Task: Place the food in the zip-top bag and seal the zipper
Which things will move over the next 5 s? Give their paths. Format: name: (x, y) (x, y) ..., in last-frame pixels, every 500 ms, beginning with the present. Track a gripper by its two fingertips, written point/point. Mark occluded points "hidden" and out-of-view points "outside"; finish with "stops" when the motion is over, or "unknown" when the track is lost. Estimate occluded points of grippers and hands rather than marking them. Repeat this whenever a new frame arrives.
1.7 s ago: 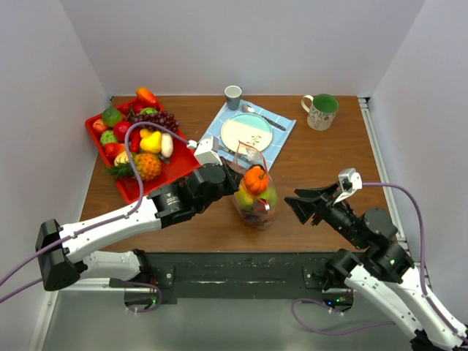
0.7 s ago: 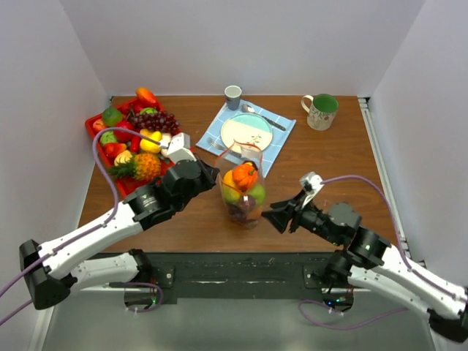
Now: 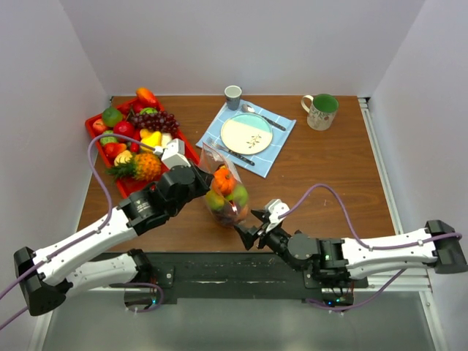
clear zip-top bag with fruit: (224, 187) (225, 186) (227, 185) (228, 185) (230, 184) (231, 184) (228, 191) (225, 197) stops
robot's left gripper: (212, 175)/(212, 175) (213, 173)/(213, 173) (215, 171)/(215, 171) (215, 171)/(215, 171) (217, 171)/(217, 171) (218, 172)/(218, 172) (217, 170)/(221, 169) (237, 202)/(241, 200) stops
robot's right gripper: (234, 224)/(249, 211) (231, 219)/(247, 207) (231, 214)/(244, 205) (244, 204)/(244, 204) (237, 209)/(248, 202) (240, 202)/(246, 199) (241, 201)/(241, 201) (238, 201)/(238, 201) stops

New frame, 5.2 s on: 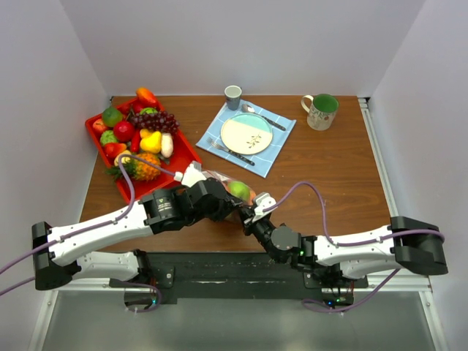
robot's left gripper: (237, 205)/(240, 201) (236, 202)/(238, 201) (226, 192)/(227, 191) (214, 181)/(215, 180) (208, 172)/(210, 171) (199, 158)/(200, 157) (190, 151)/(195, 147) (185, 174)/(191, 168) (194, 199)/(202, 191) (203, 193)/(208, 187) (205, 188)/(207, 185)
robot's right gripper: (236, 203)/(236, 203) (236, 204)/(236, 204) (237, 203)/(237, 203) (239, 202)/(239, 202) (244, 203)/(244, 203) (256, 201)/(256, 201) (261, 202)/(261, 202) (256, 205)/(256, 205) (252, 206)/(252, 206) stops

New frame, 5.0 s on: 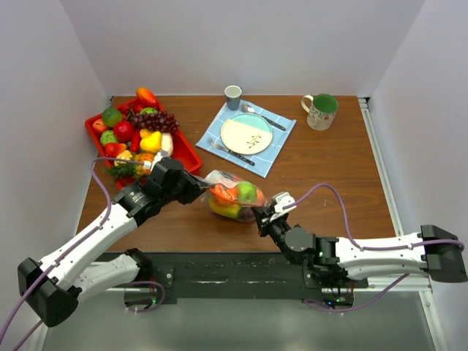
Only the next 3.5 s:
clear zip-top bag with fruit: (233, 195) (234, 195) (238, 196) (239, 196) (239, 196) (236, 194) (219, 197) (207, 200)
robot's left gripper: (205, 188)/(207, 185) (204, 183)/(205, 182) (203, 180)/(204, 179) (193, 172)/(194, 171) (196, 171)/(198, 170) (207, 156)/(208, 155) (191, 152)/(203, 148) (177, 145)/(202, 141)
robot's right gripper: (252, 206)/(252, 206) (253, 205)/(253, 205) (261, 206)/(261, 206) (255, 206)/(255, 206) (263, 204)/(263, 204) (253, 207)/(257, 205) (198, 227)/(216, 208) (216, 194)/(240, 181)

